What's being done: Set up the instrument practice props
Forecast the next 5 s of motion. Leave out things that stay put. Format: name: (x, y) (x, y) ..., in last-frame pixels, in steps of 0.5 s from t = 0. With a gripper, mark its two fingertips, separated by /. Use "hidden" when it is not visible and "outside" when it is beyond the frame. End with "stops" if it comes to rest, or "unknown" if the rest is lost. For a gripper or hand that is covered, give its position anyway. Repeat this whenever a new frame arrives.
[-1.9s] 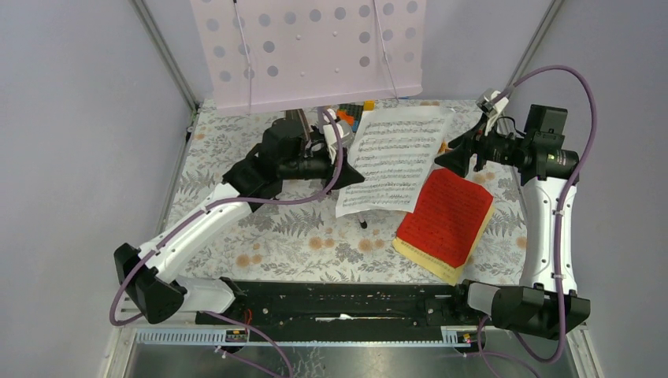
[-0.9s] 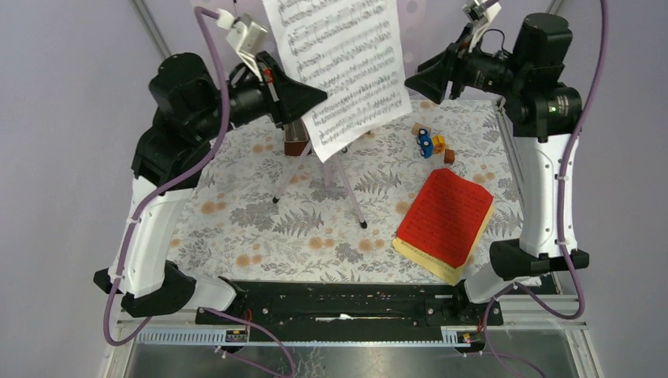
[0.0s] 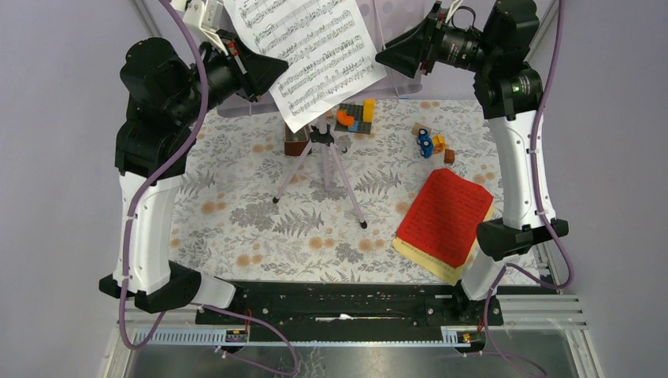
white sheet music: (304, 40) (310, 35) (308, 28) (304, 25) (304, 25) (304, 25) (319, 27) (339, 33) (353, 36) (358, 32) (367, 34)
robot's left gripper: (286, 61)/(286, 61) (286, 52)/(286, 52) (281, 39)/(281, 39) (273, 31)/(273, 31) (273, 30)/(273, 30) (273, 29)/(273, 29) (289, 34)/(289, 34) (318, 36)/(318, 37) (321, 28)/(322, 28) (329, 24)/(329, 24) (337, 27)/(337, 27)
robot's right gripper: (375, 56)/(381, 48) (370, 46)/(373, 40) (370, 40)/(372, 37) (370, 39)/(371, 37) (371, 39)/(372, 37) (374, 37)/(375, 36) (377, 36)/(377, 35) (377, 40)/(378, 39) stops

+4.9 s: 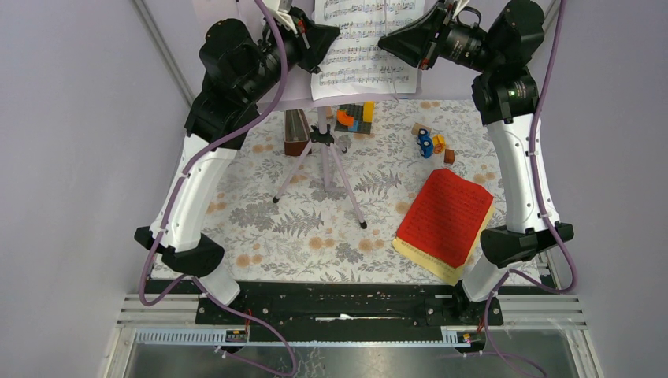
robot's left gripper: (337, 27)/(337, 27) (337, 26)/(337, 26) (316, 26)/(329, 32) (298, 104)/(318, 130) (359, 192)/(367, 219) (399, 210)/(410, 232) (401, 222)/(414, 240) (404, 221)/(417, 239) (403, 221)/(416, 239) (404, 198)/(417, 218) (409, 167)/(420, 192)
robot's right gripper: (379, 41)/(380, 39) (378, 43)/(382, 37) (416, 49)/(427, 34) (457, 113)/(474, 106) (460, 174)/(485, 169) (476, 197)/(501, 193) (478, 197)/(498, 195) (477, 197)/(487, 196) (483, 187)/(484, 187) (484, 176)/(484, 176) (476, 174)/(476, 174)

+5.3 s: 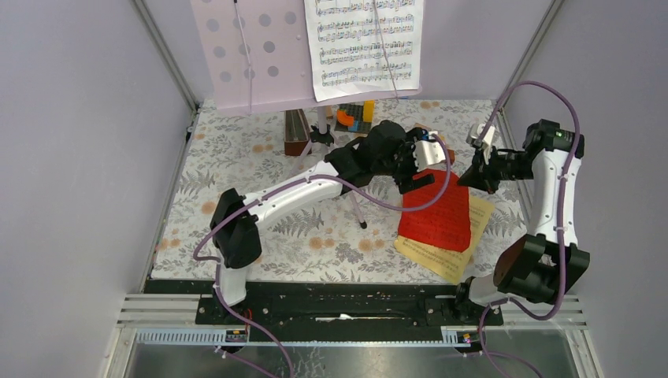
red sheet music: (435, 209) (428, 209) (427, 209) (428, 205) (427, 200) (420, 200) (405, 192) (381, 167) (365, 135) (345, 95) (325, 62)
robot's left gripper: (418, 153)/(425, 182) (421, 183)/(421, 184) (417, 188)/(417, 188) (416, 181)/(416, 181) (411, 173)/(415, 183) (381, 150)/(393, 184) (356, 136)/(374, 172) (328, 89)/(357, 125) (302, 66)/(340, 98) (244, 45)/(290, 64) (216, 49)/(260, 59)
robot's right gripper: (458, 182)/(458, 182) (452, 182)/(452, 181) (443, 198)/(447, 183) (439, 201)/(441, 193) (437, 194)/(437, 194) (428, 201)/(428, 201) (414, 195)/(414, 195) (393, 166)/(393, 166) (381, 134)/(381, 134) (363, 85)/(363, 85) (344, 49)/(344, 49)

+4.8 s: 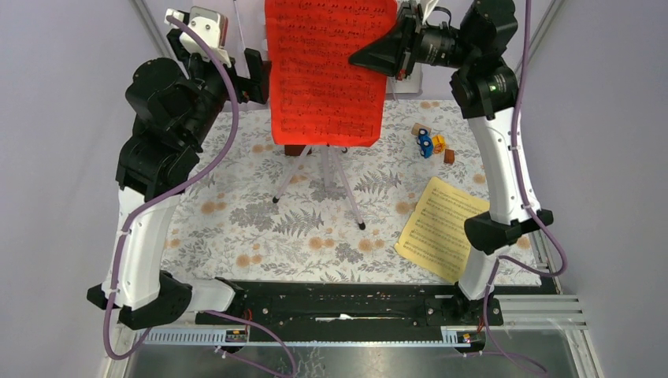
red sheet music: (329, 69) (316, 47) (317, 31) (314, 32) (313, 36) (317, 31) (313, 31) stops
robot's left gripper: (223, 49)/(269, 60) (210, 54)/(252, 62) (221, 49)/(257, 57) (222, 39)/(252, 44) (217, 34)/(247, 39) (226, 31)/(249, 34) (233, 29)/(249, 30) (239, 29)/(251, 29) (242, 29)/(247, 29) stops
robot's right gripper: (348, 59)/(348, 59) (341, 34)/(341, 34) (345, 11)/(345, 11) (343, 10)/(343, 10) (343, 12)/(343, 12) (347, 9)/(347, 9) (342, 11)/(342, 11) stops

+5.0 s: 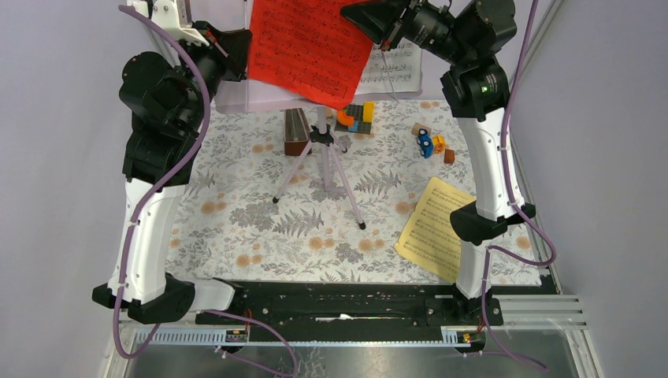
red sheet music: (311, 31) (308, 34) (295, 38) (281, 47) (280, 56) (280, 48) (274, 48) (274, 41) (274, 39) (269, 43) (266, 47)
robot's left gripper: (247, 30)/(247, 30) (247, 30)/(247, 30) (248, 32)/(248, 32) (250, 37)/(250, 37) (250, 37)/(250, 37) (256, 40)/(256, 40) (262, 43)/(262, 43) (263, 43)/(263, 43) stops
robot's right gripper: (340, 9)/(340, 9) (337, 10)/(337, 10) (325, 16)/(325, 16) (303, 26)/(303, 25) (304, 30)/(305, 28) (307, 20)/(307, 20) (294, 19)/(294, 19) (295, 11)/(295, 11) (294, 11)/(294, 10) (279, 28)/(286, 13) (280, 32)/(291, 8)

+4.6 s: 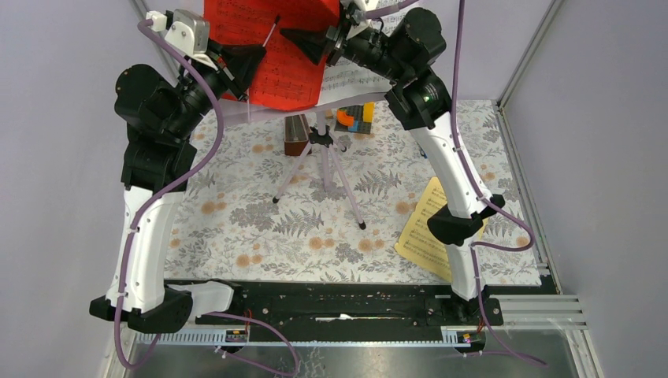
robot's left gripper: (265, 47)/(265, 47) (262, 49)/(262, 49) (258, 54)/(258, 54) (261, 55)/(261, 55) (268, 47)/(268, 47) (267, 47)/(267, 47) (264, 46)/(264, 46) (260, 44)/(262, 45) (253, 40)/(270, 49) (248, 87)/(275, 117) (261, 178)/(279, 205)
robot's right gripper: (279, 30)/(286, 12) (281, 33)/(292, 9) (293, 22)/(296, 16) (296, 17)/(296, 17) (295, 14)/(296, 13) (293, 17)/(297, 10) (292, 23)/(302, 2) (304, 34)/outside (337, 66)/(353, 18) (369, 152)/(381, 114) (399, 210)/(414, 187)

